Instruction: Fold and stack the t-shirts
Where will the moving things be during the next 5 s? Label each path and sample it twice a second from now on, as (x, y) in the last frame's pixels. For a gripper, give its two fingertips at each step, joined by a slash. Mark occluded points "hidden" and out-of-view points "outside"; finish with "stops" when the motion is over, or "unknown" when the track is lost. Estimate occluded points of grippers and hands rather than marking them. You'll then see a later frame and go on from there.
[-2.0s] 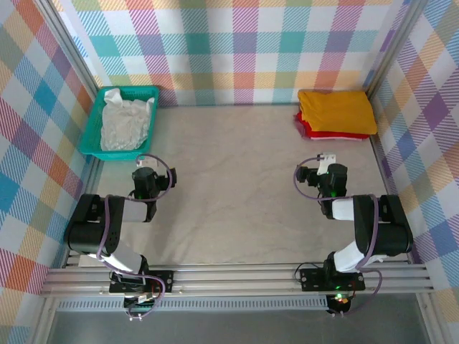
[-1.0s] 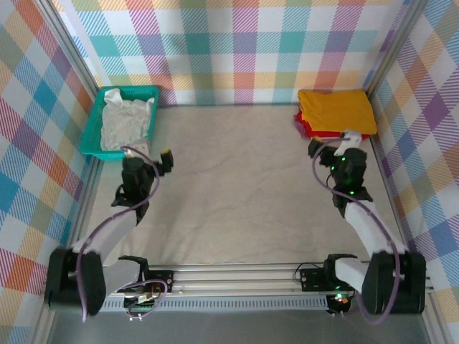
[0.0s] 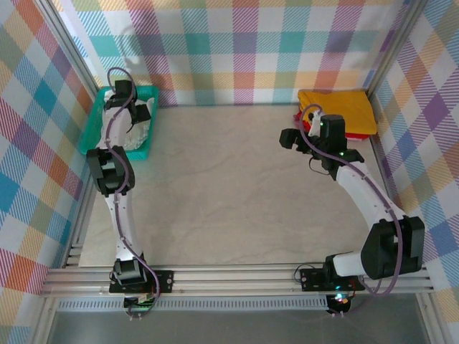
white t-shirt: (125, 123) (127, 122) (142, 106) (175, 103) (245, 160) (251, 165) (250, 167) (235, 169) (232, 174) stops
robot's left gripper: (124, 122)/(142, 116) (135, 128)/(136, 128) (109, 66)/(110, 65) (158, 21)/(160, 21) (234, 108)/(255, 112) (207, 178)/(227, 180) (210, 203)/(217, 204) (172, 179)/(173, 179) (149, 168)/(165, 163) (180, 215)/(197, 212) (185, 199)/(185, 199)
robot's right gripper: (284, 135)/(306, 139) (285, 136)/(308, 140) (282, 129)/(305, 133) (286, 125)/(309, 129) (305, 134)/(330, 143) (279, 163)/(298, 169) (288, 159)/(301, 164) (307, 160)/(307, 160) (326, 164)/(326, 164) (318, 170)/(318, 170) (320, 166)/(320, 166)

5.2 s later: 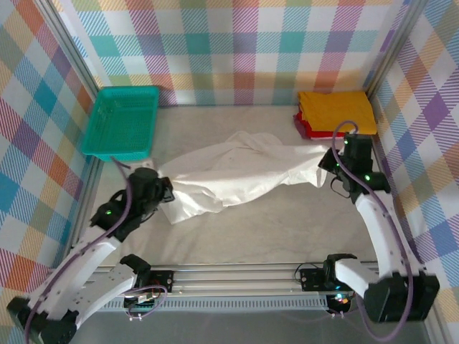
white t-shirt: (237, 173) (247, 173) (249, 173) (238, 178) (240, 181) (240, 181) (240, 181) (240, 181) (239, 182) (239, 181) (240, 177)
robot's left gripper: (167, 182)/(167, 182) (121, 137)/(121, 137) (120, 77)/(121, 77) (153, 110)/(163, 110) (147, 117)/(164, 114) (152, 202)/(168, 196) (147, 242)/(161, 230) (153, 246)/(165, 235) (152, 248)/(161, 240) (160, 221)/(160, 221) (163, 207)/(163, 207)
robot's right gripper: (329, 156)/(329, 156) (383, 135)/(383, 135) (369, 53)/(369, 53) (282, 69)/(292, 72) (300, 80)/(313, 84) (304, 176)/(313, 180) (301, 172)/(311, 177) (299, 170)/(309, 176) (298, 171)/(309, 177) (294, 190)/(305, 197) (287, 236)/(297, 242)

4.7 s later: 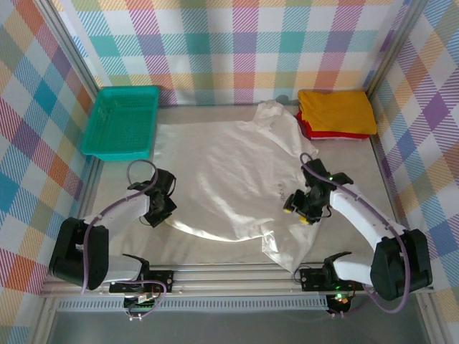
white t-shirt: (240, 179) (240, 176) (240, 174) (240, 174) (238, 175) (235, 174) (236, 177) (237, 178) (237, 178) (235, 175) (233, 169)
robot's left gripper: (163, 216)/(163, 216) (162, 203)/(162, 203) (161, 191)/(162, 191) (161, 189)/(162, 189) (153, 198)/(154, 198) (146, 210)/(146, 209) (152, 223)/(152, 223) (155, 221)/(155, 221) (157, 221)/(157, 221) (160, 219)/(160, 219) (166, 208)/(166, 208)
robot's right gripper: (287, 211)/(299, 218) (286, 246)/(297, 252) (285, 256)/(300, 263) (287, 254)/(295, 258) (297, 236)/(297, 236) (302, 225)/(302, 225) (303, 239)/(303, 239) (295, 212)/(305, 217) (283, 189)/(283, 189) (273, 182)/(273, 182) (265, 168)/(265, 168)

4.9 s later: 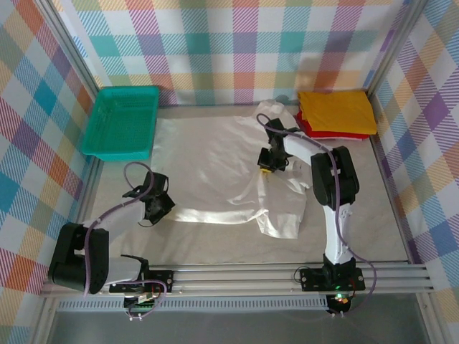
robot's left gripper: (165, 209)/(165, 209) (165, 204)/(165, 204) (160, 212)/(160, 212) (159, 215)/(159, 215) (158, 215)/(158, 215) (152, 222)/(152, 222) (144, 213)/(144, 213) (144, 208)/(144, 208) (147, 207)/(147, 207) (149, 193)/(149, 192) (147, 189)/(148, 189)
robot's right gripper: (265, 169)/(265, 169) (272, 161)/(281, 164) (297, 227)/(307, 234) (291, 227)/(299, 234) (296, 234)/(299, 236) (302, 228)/(302, 228) (310, 216)/(310, 216) (307, 193)/(307, 193) (297, 174)/(297, 174) (295, 161)/(295, 161) (295, 153)/(295, 153)

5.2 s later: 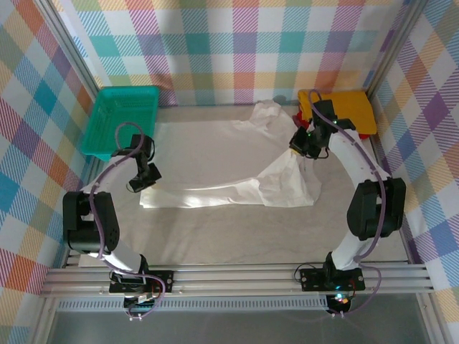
robot's left gripper: (147, 184)/(148, 184) (136, 164)/(149, 158) (160, 195)/(171, 191) (167, 192)/(178, 189) (165, 194)/(176, 191) (165, 194)/(175, 191) (165, 197)/(176, 195) (166, 196)/(177, 193) (161, 203)/(170, 198) stops
robot's right gripper: (293, 149)/(293, 149) (289, 124)/(295, 129) (280, 180)/(286, 184) (274, 183)/(277, 185) (277, 171)/(277, 171) (266, 153)/(266, 153) (243, 154)/(248, 154) (278, 153)/(278, 153) (274, 161)/(274, 161) (273, 147)/(278, 149) (277, 150)/(285, 154)

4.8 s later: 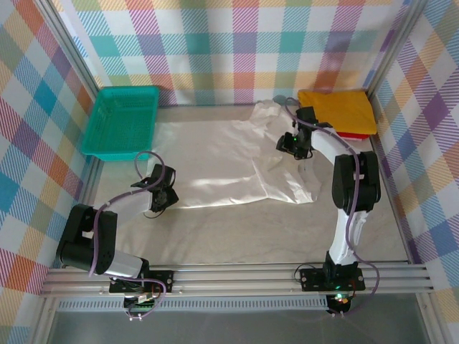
white t-shirt: (232, 161) (232, 161) (232, 161) (232, 160) (232, 160) (234, 163) (237, 170) (240, 178) (240, 178) (243, 184) (245, 187)
robot's left gripper: (161, 203)/(170, 198) (161, 203)/(170, 198) (161, 203)/(170, 198) (161, 203)/(170, 198) (159, 202)/(169, 196) (158, 198)/(165, 193) (162, 212)/(168, 205) (166, 195)/(173, 189) (180, 180)/(187, 176) (182, 192)/(188, 189) (175, 166)/(185, 161)
robot's right gripper: (279, 149)/(288, 153) (276, 153)/(279, 154) (281, 146)/(281, 146) (282, 137)/(283, 137) (283, 147)/(284, 147) (288, 177)/(288, 177) (301, 208)/(301, 208) (300, 184)/(300, 184) (285, 175)/(285, 175) (291, 191)/(291, 191) (296, 161)/(297, 162)

